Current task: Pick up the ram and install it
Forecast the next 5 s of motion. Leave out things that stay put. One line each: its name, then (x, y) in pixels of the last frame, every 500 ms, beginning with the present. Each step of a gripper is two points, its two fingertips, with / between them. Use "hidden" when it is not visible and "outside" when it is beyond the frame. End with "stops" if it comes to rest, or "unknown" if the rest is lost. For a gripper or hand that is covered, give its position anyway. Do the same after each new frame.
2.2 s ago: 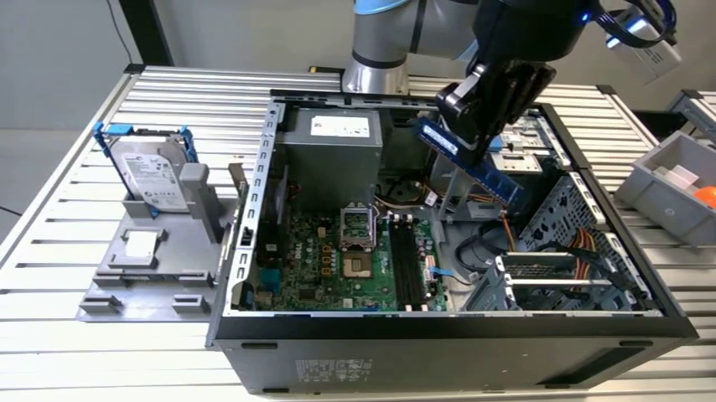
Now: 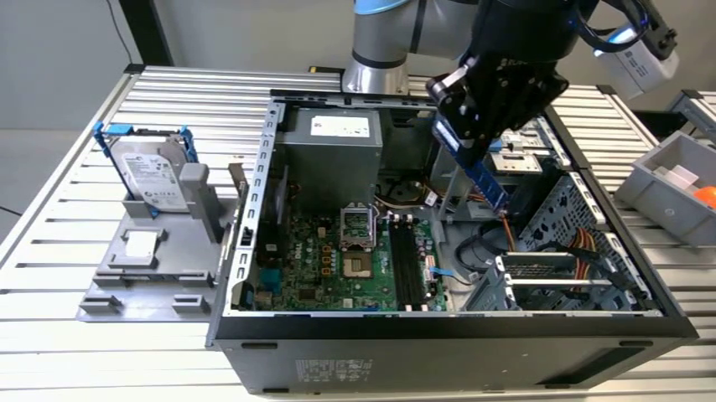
blue RAM stick: (470, 164) (469, 164) (469, 164) (469, 165) (468, 167) (468, 169) (468, 169) (468, 169) (466, 171) (464, 175) (461, 180)
gripper: (468, 159)/(468, 159) (468, 160)/(468, 160) (467, 160)/(467, 160) (467, 161)/(467, 161) (466, 163)/(466, 163) (467, 163)/(467, 163) (467, 163)/(467, 163) (467, 163)/(467, 163) (466, 165)/(466, 165) (463, 170)/(463, 170) (461, 176)/(461, 176)

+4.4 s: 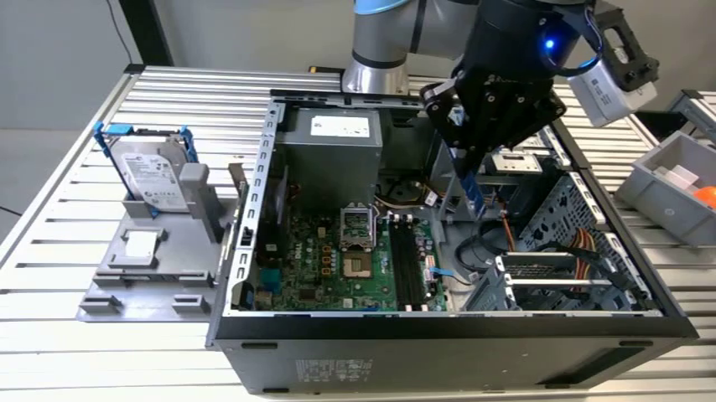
blue RAM stick: (464, 174) (462, 179) (459, 184) (457, 188) (454, 193) (452, 198) (450, 202) (449, 205) (447, 209) (445, 216) (443, 221)
gripper: (464, 169)/(464, 169) (461, 175)/(461, 175) (459, 181)/(459, 181) (457, 187)/(457, 187) (455, 192)/(455, 192) (453, 197)/(453, 197) (451, 202)/(451, 202) (450, 205)/(450, 205) (449, 207)/(449, 207) (446, 212)/(446, 212) (442, 217)/(442, 217)

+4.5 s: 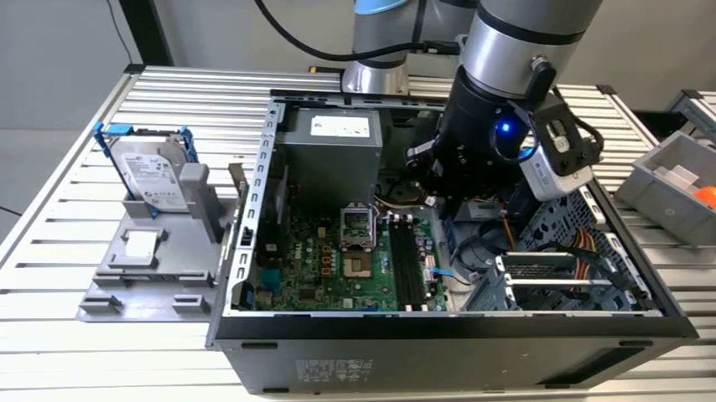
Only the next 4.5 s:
blue RAM stick: (445, 216) (443, 221) (441, 226) (439, 231) (436, 236) (433, 240) (431, 245) (428, 249) (426, 252) (424, 257)
gripper: (446, 212)/(446, 212) (442, 217)/(442, 217) (440, 222)/(440, 222) (438, 227)/(438, 227) (436, 232)/(436, 232) (433, 236)/(433, 236) (431, 241)/(431, 241) (429, 245)/(429, 245) (427, 248)/(427, 248) (425, 251)/(425, 251)

